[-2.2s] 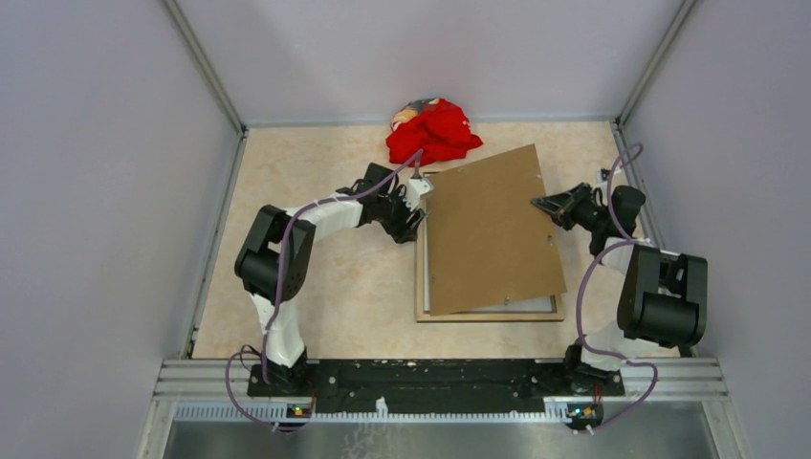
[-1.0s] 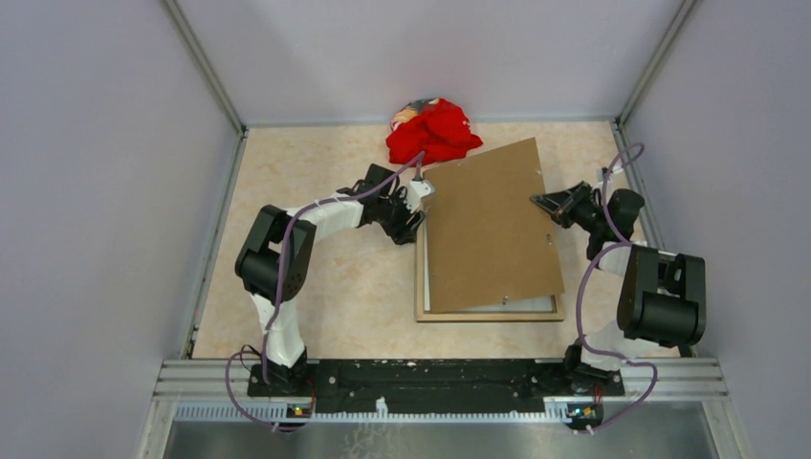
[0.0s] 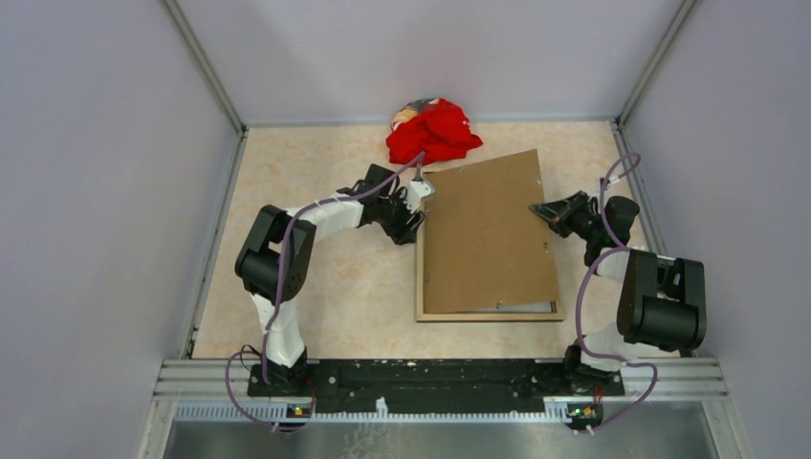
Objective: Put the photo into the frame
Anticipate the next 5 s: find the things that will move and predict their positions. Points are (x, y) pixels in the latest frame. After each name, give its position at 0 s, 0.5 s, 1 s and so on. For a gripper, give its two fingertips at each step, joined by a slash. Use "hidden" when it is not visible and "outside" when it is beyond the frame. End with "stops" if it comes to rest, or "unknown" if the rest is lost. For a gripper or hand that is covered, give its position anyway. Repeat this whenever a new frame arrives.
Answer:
robot's right gripper: (532, 206)/(532, 206) (529, 207)/(529, 207) (521, 207)/(527, 213) (505, 216)/(534, 228) (514, 218)/(547, 226) (486, 215)/(502, 219) (461, 252)/(469, 253) (489, 279)/(500, 282) (503, 311)/(513, 315) (497, 307)/(506, 311) (495, 308)/(503, 311)

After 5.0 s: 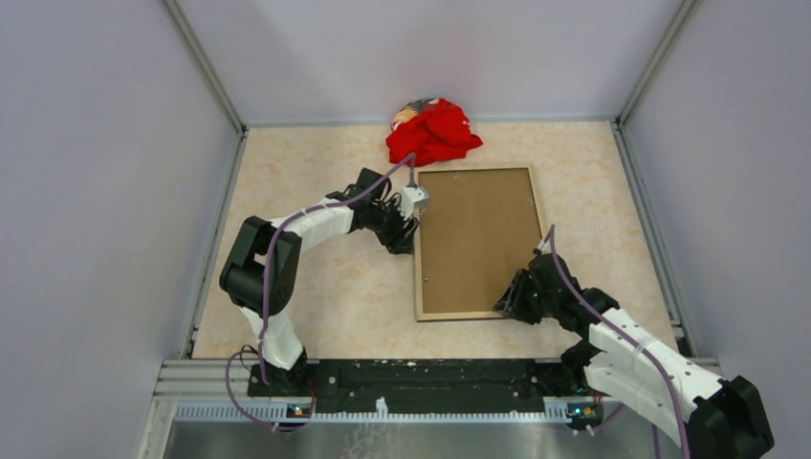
robot's right gripper: (495, 307)/(503, 311) (494, 307)/(502, 310) (491, 302)/(498, 306) (487, 297)/(494, 301) (458, 279)/(464, 282) (433, 268)/(438, 271) (428, 275)/(433, 277) (426, 277)/(431, 279) (423, 274)/(427, 276) stops

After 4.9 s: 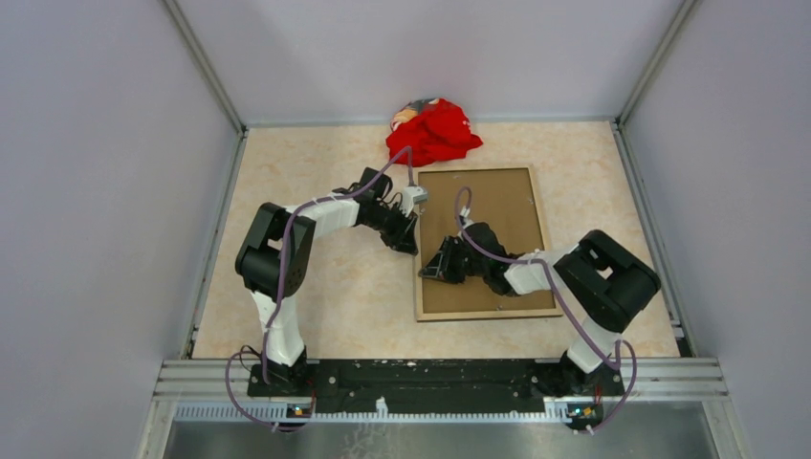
robot's left gripper: (415, 249)/(418, 252) (415, 248)/(417, 252) (415, 248)/(417, 251) (415, 248)/(417, 251) (415, 248)/(417, 251) (414, 246)/(416, 249) (413, 227)/(415, 228) stops
robot's right gripper: (420, 272)/(423, 273) (423, 263)/(427, 264) (423, 264)/(428, 265) (420, 265)/(425, 266) (419, 266)/(423, 267) (419, 263)/(425, 264) (433, 215)/(439, 218) (422, 211)/(428, 214) stops

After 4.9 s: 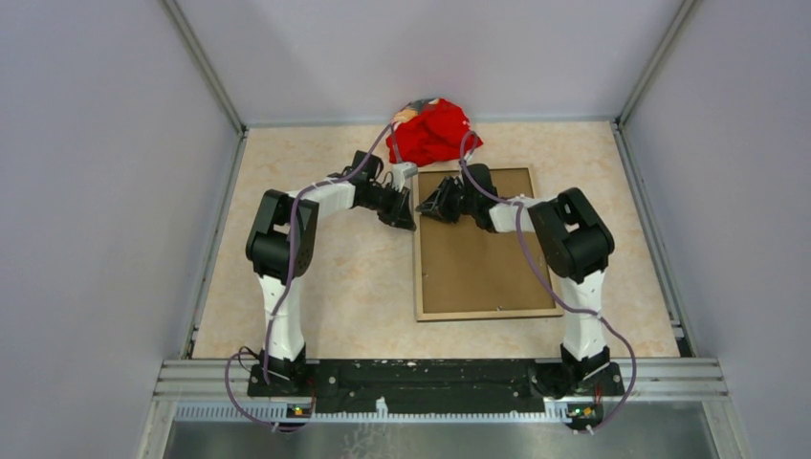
brown backing board: (482, 241) (482, 241) (484, 240) (482, 243) (454, 250) (453, 242) (452, 240) (452, 240) (451, 237) (452, 241) (454, 245)
wooden picture frame: (482, 242) (482, 242) (484, 241) (482, 245) (454, 251) (453, 243) (452, 241) (452, 241) (451, 238) (452, 243) (454, 246)
robot's left gripper: (415, 227)/(416, 228) (404, 241)/(408, 247) (415, 263)/(417, 272) (420, 278)/(421, 287) (422, 310)/(422, 318) (405, 265)/(407, 282) (364, 206)/(370, 214) (362, 207)/(366, 210) (368, 218)/(369, 219) (365, 249)/(365, 250) (361, 254)/(365, 259)
robot's right gripper: (417, 209)/(423, 212) (508, 149)/(531, 166) (523, 178)/(546, 195) (497, 170)/(517, 185) (429, 172)/(450, 182) (416, 187)/(446, 192) (501, 206)/(531, 222) (520, 242)/(549, 263) (512, 232)/(538, 253) (510, 210)/(537, 229) (507, 189)/(534, 205)

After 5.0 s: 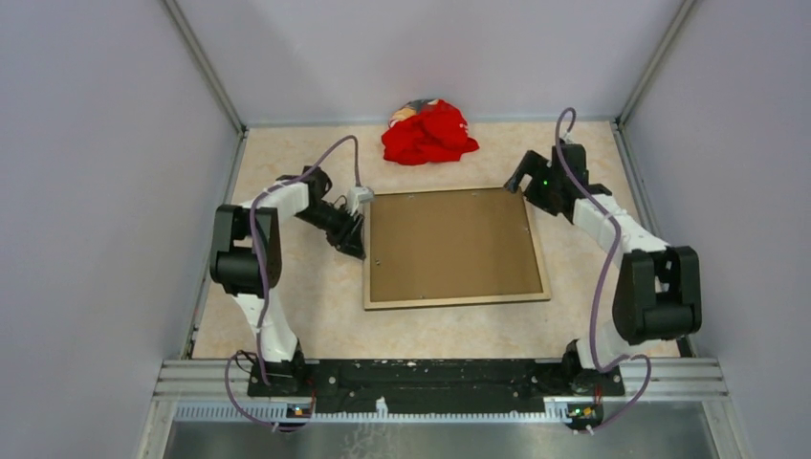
robot's left gripper: (361, 251)/(365, 257) (366, 240)/(369, 241) (367, 239)/(368, 240) (367, 239)/(367, 240) (367, 239)/(367, 240) (367, 239)/(367, 240) (367, 239)/(367, 239) (366, 239)/(367, 239) (355, 249)/(356, 251) (370, 259)/(371, 262) (377, 297)/(377, 300)
robot's right gripper: (505, 187)/(533, 202) (409, 229)/(434, 227) (376, 258)/(396, 255) (365, 260)/(383, 257) (362, 261)/(379, 259) (360, 262)/(377, 260) (358, 260)/(375, 260) (360, 257)/(377, 256) (487, 186)/(513, 201) (518, 203)/(543, 222) (488, 181)/(515, 196)

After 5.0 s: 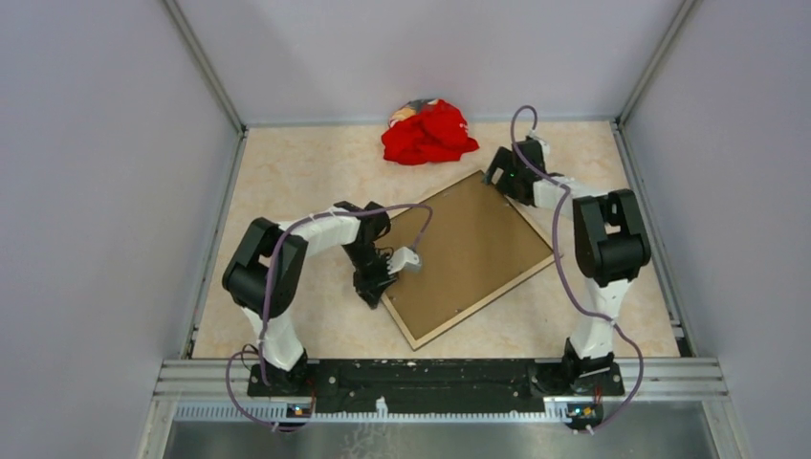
brown backing board: (456, 254) (436, 267) (436, 268) (436, 267) (439, 264) stops
wooden picture frame: (456, 255) (436, 269) (436, 269) (436, 268) (439, 266) stops
robot's left gripper: (376, 304)/(376, 308) (372, 237)/(374, 245) (351, 235)/(354, 239) (354, 240)/(356, 243) (364, 262)/(366, 265) (360, 265)/(363, 270) (366, 268)/(369, 272) stops
robot's right gripper: (483, 181)/(510, 195) (474, 197)/(505, 209) (497, 263)/(528, 279) (490, 270)/(516, 289) (496, 228)/(520, 249) (503, 206)/(530, 225) (425, 257)/(454, 260) (379, 277)/(403, 275) (361, 278)/(382, 275) (357, 281)/(378, 278) (353, 280)/(374, 278)

